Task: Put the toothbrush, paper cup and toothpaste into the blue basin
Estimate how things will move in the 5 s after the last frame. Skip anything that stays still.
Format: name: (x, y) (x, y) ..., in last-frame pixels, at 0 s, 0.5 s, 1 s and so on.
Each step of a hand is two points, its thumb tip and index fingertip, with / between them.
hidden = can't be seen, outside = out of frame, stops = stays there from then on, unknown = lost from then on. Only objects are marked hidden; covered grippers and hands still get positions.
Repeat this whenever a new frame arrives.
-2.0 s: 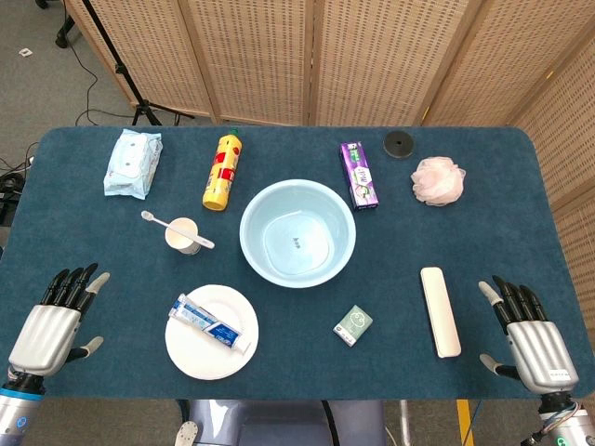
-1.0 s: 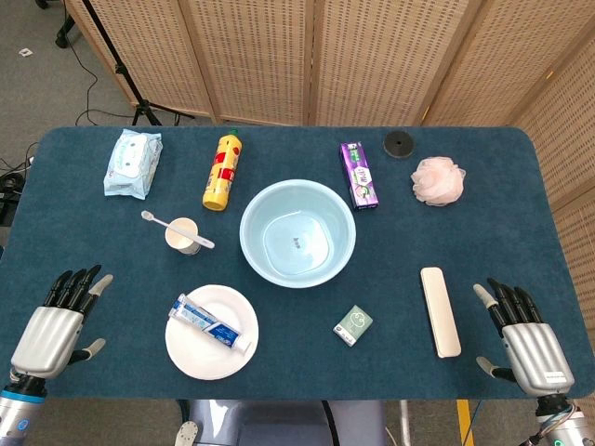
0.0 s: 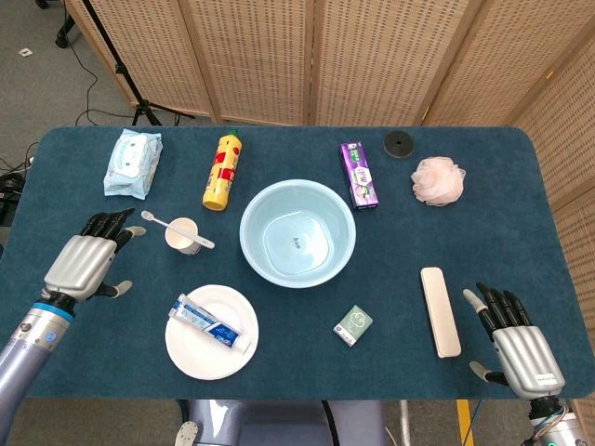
left robot hand: (130, 283)/(144, 230) (158, 262)/(169, 229) (165, 244)/(173, 216) (175, 246)/(184, 221) (175, 244)/(183, 223) (174, 242)/(183, 223) (175, 241)/(183, 224) (178, 241)/(185, 226) (178, 241)/(184, 227) (178, 239)/(184, 226) (177, 234)/(184, 221)
right robot hand: (471, 363)/(466, 292) (475, 365)/(470, 293) (485, 371)/(482, 297) (492, 371)/(491, 297) (493, 371)/(493, 297) (491, 371)/(491, 297) (490, 371)/(489, 297) stops

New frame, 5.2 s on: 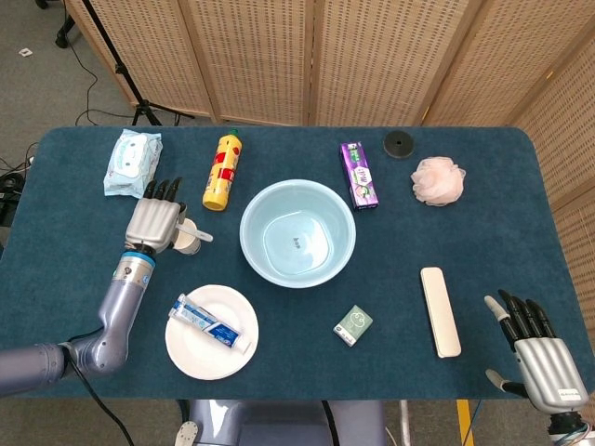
white toothbrush: (177, 226) (197, 219) (247, 231) (270, 239) (286, 239) (301, 239) stops
left robot hand: (177, 231)/(183, 217) (197, 226)/(205, 210) (245, 236)/(255, 220) (269, 243)/(279, 230) (269, 249)/(283, 220) (253, 259)/(272, 209) (214, 276)/(237, 222) (182, 296)/(209, 240) (171, 272)/(192, 218) (169, 262)/(184, 209) (170, 264)/(185, 213)
right robot hand: (488, 372)/(486, 298) (489, 373)/(488, 298) (490, 375)/(490, 300) (495, 377)/(497, 302) (500, 378)/(503, 302) (500, 378)/(503, 303) (493, 380)/(491, 306) (485, 383)/(479, 309) stops

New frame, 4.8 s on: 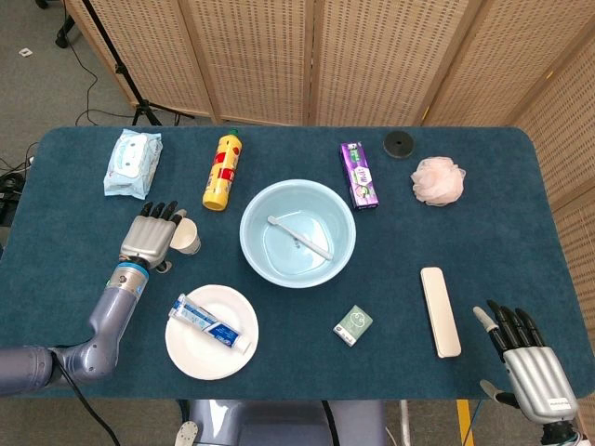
white paper cup: (183, 236) (183, 236) (183, 236) (185, 240) (184, 229) (197, 220) (235, 222) (272, 230) (293, 242) (291, 261) (291, 260)
left robot hand: (170, 264)/(185, 212) (171, 265)/(184, 214) (172, 260)/(184, 211) (175, 252)/(182, 220) (174, 241)/(180, 207) (184, 234)/(191, 197) (222, 237)/(232, 199) (259, 245)/(271, 209) (281, 256)/(295, 220) (265, 258)/(280, 208) (216, 266)/(233, 211)

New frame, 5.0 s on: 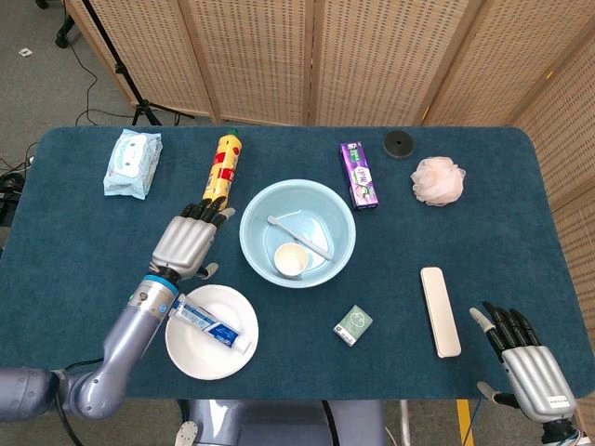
blue and white toothpaste tube: (209, 323) (209, 323) (209, 323) (209, 323) (209, 323) (208, 324) (203, 325) (208, 314) (220, 298) (232, 270) (251, 230)
left robot hand: (216, 266)/(233, 211) (184, 316)/(215, 264) (192, 341)/(223, 299) (189, 345)/(217, 306) (193, 345)/(217, 311) (196, 339)/(218, 314) (194, 333)/(214, 313) (198, 322)/(216, 303) (207, 306)/(222, 285) (217, 279)/(231, 256) (236, 240)/(248, 217)
right robot hand: (480, 384)/(471, 310) (470, 389)/(458, 317) (471, 388)/(461, 315) (472, 387)/(462, 315) (474, 387)/(465, 314) (475, 387)/(467, 313) (475, 387)/(467, 313) (474, 387)/(466, 313) (474, 387)/(465, 313) (474, 386)/(466, 312) (477, 383)/(470, 309)

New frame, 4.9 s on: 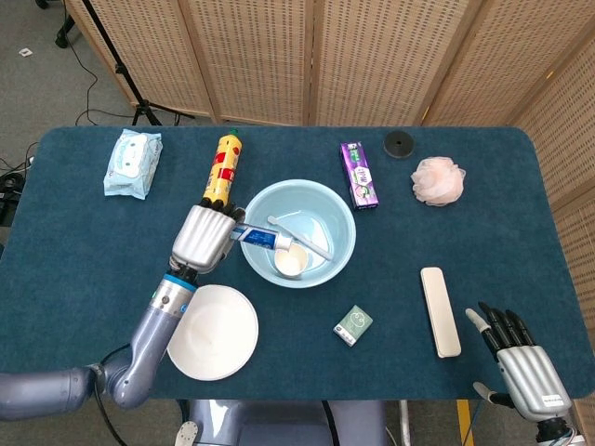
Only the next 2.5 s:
blue and white toothpaste tube: (245, 233) (274, 218) (288, 232) stops
left robot hand: (231, 243)/(243, 220) (259, 229)/(271, 203) (273, 232)/(286, 193) (238, 242)/(253, 194) (176, 276)/(189, 222) (121, 313)/(130, 258)
right robot hand: (476, 384)/(468, 310) (482, 379)/(478, 305) stops

